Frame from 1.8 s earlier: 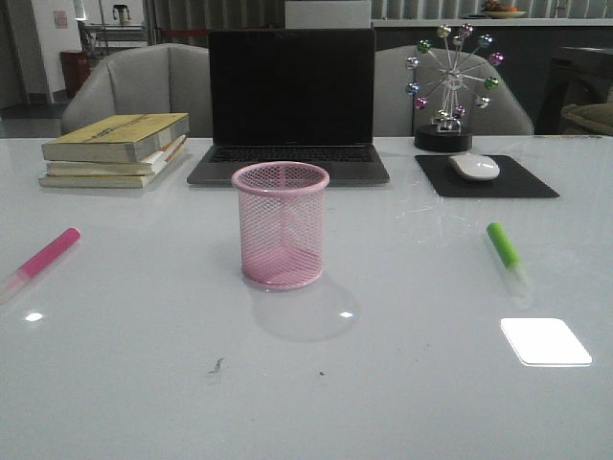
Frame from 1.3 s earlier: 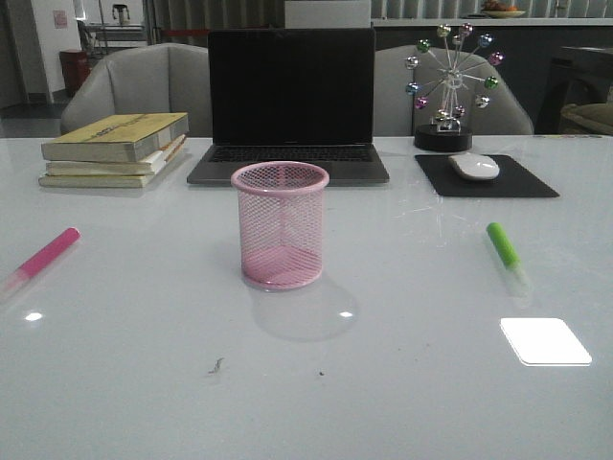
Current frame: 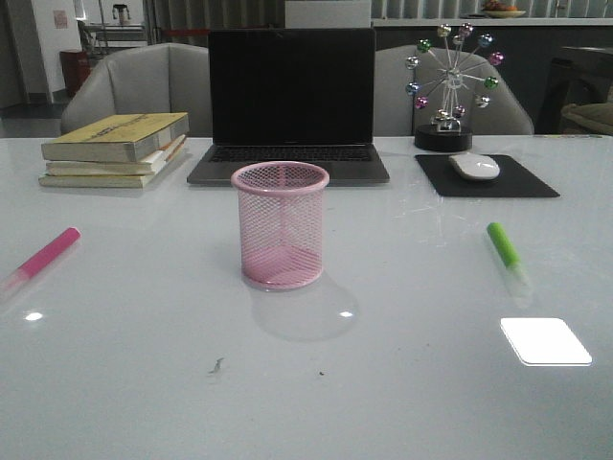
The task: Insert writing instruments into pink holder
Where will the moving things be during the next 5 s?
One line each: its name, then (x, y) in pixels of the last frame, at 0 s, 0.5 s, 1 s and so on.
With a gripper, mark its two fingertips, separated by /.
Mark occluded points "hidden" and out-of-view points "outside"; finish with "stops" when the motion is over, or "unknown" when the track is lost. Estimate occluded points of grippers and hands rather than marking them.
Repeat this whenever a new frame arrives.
green highlighter pen: (508, 255) (508, 255) (508, 255) (508, 255) (508, 255) (508, 255) (510, 255) (524, 249) (503, 240) (408, 122) (314, 42)
robot's right gripper: outside outside outside (581, 132)/outside (493, 153)/(548, 160) (490, 231)/(543, 235) (487, 256)/(539, 260) (506, 263)/(531, 263) (489, 245)/(513, 246) outside (286, 22)/(313, 23)

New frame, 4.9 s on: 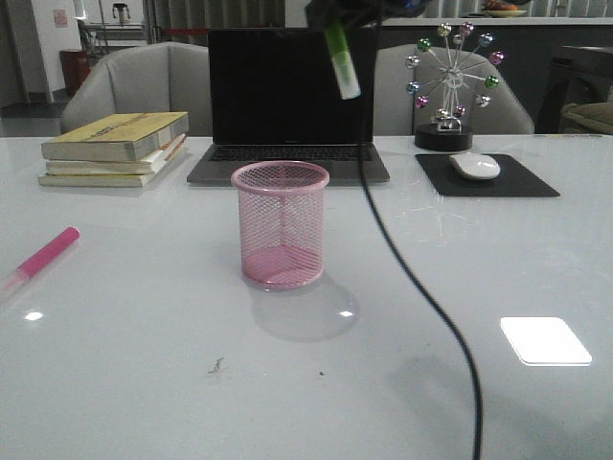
green highlighter pen: (334, 31) (275, 101) (275, 152) (276, 180) (277, 209) stops
robot's left gripper: outside outside outside outside outside outside outside outside outside (6, 150)/(50, 151) (32, 206)/(71, 210)
robot's right gripper: (318, 19)/(344, 20) (261, 99)/(287, 97) (261, 143)/(285, 139) (256, 161)/(295, 154) outside outside outside stops

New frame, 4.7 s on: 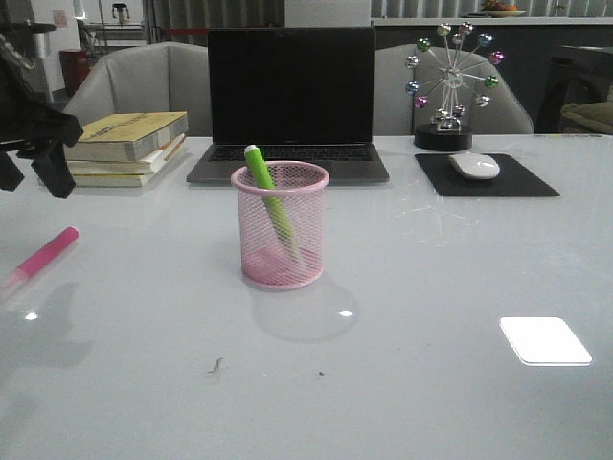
pink highlighter pen: (38, 263) (38, 263) (38, 262) (40, 257) (61, 224) (136, 154) (211, 84) (266, 69) (282, 127) (280, 203) (292, 206)
robot's left gripper: (23, 183)/(64, 187) (34, 221)/(73, 226) (32, 255)/(71, 259) (33, 271)/(51, 273) (70, 191)/(87, 191) (195, 12)/(213, 12) (284, 7)/(305, 5) (267, 70)/(287, 66) (283, 128)/(302, 123) (276, 140)/(310, 131) (221, 16)/(261, 10)

